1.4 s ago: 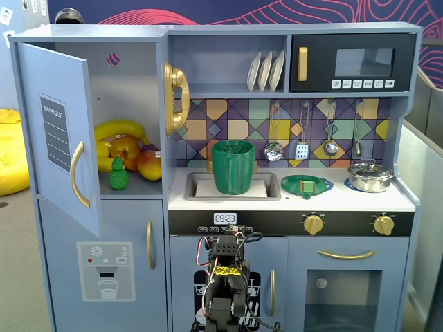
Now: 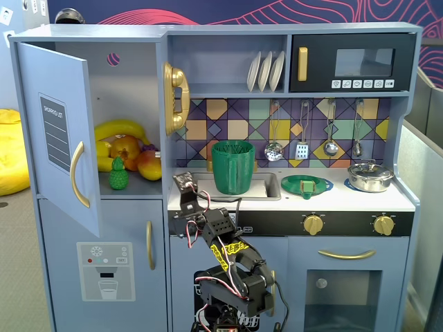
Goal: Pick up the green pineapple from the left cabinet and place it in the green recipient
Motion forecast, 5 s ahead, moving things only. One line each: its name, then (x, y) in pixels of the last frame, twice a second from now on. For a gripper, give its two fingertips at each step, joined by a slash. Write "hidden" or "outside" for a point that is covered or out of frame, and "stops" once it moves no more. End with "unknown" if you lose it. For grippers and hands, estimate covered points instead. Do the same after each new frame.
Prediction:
green toy pineapple: (118, 174) (118, 174) (118, 174) (118, 174) (118, 174) (118, 174) (118, 174) (118, 174) (120, 167) (121, 159) (174, 144)
gripper: (173, 221)/(174, 221) (146, 189)/(160, 183) (139, 179)/(163, 171) (134, 176)/(158, 168) (134, 170)/(157, 163) (128, 167)/(151, 160) (123, 165)/(145, 157) (119, 163)/(139, 156) (118, 164)/(124, 161) (106, 149)/(111, 143) (174, 143)/(181, 139)

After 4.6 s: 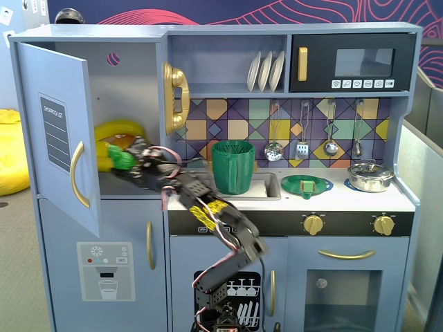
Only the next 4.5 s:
green toy pineapple: (121, 158) (188, 141) hidden hidden hidden hidden hidden hidden hidden hidden
gripper: (115, 148)/(120, 142) (189, 136)/(196, 133) (232, 113)/(239, 113) (239, 118)/(246, 117) (239, 116)/(264, 115) (230, 124)/(257, 122) (233, 184)/(258, 183) (225, 254)/(226, 254) (224, 289)/(224, 290) (224, 291)/(228, 292)

